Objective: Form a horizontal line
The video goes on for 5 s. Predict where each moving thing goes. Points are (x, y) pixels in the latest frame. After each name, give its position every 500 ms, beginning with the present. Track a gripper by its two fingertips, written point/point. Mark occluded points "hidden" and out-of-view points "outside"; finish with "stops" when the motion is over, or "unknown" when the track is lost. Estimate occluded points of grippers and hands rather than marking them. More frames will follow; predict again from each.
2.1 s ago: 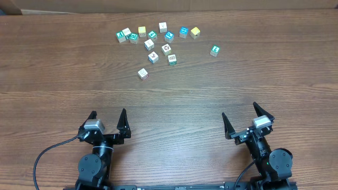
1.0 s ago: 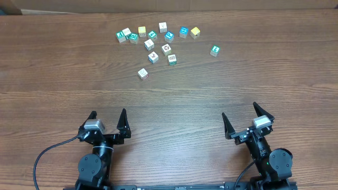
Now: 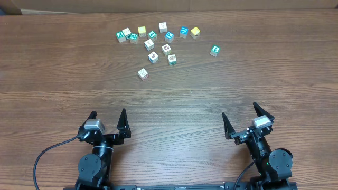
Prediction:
robot's left gripper: (96, 112)/(122, 110) (96, 112)/(122, 110) (96, 112)/(122, 110) (96, 112)/(122, 110) (96, 112)/(122, 110) (96, 112)/(122, 110) (77, 107)/(110, 109) (38, 87)/(85, 92) (76, 31)/(118, 34) (126, 35)/(127, 35) (124, 53)/(146, 54)

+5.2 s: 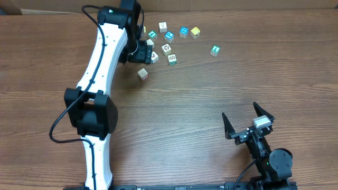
robot's left gripper: (127, 63)/(148, 64) (135, 75)/(154, 73) (137, 76)/(150, 73) (139, 74)/(150, 71) (140, 74)/(150, 72) (139, 77)/(149, 74) (136, 73)/(147, 71) (138, 72)/(148, 69) (141, 73)/(149, 70) stops

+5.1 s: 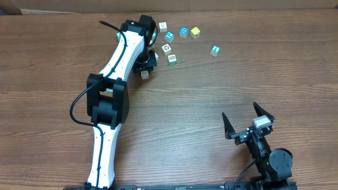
white letter block with red side: (145, 74) (150, 75) (155, 77) (159, 79) (160, 84) (160, 88) (159, 91) stops
robot's left gripper: (142, 73)/(147, 72) (141, 70)/(147, 69) (149, 72)/(153, 72) (159, 78)/(164, 78) (160, 86)/(165, 86) (157, 87)/(163, 87) (154, 89)/(161, 88) (154, 89)/(162, 88) (155, 89)/(162, 89) (153, 89)/(163, 89) (150, 86)/(164, 85)

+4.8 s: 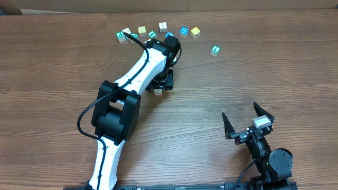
robot's left gripper: (151, 90)/(165, 89) (145, 53)/(160, 51) (105, 41)/(130, 33) (126, 32)/(139, 31) (142, 49)/(157, 52) (145, 53)/(159, 56) (146, 53)/(159, 56) (152, 55)/(160, 57) stops

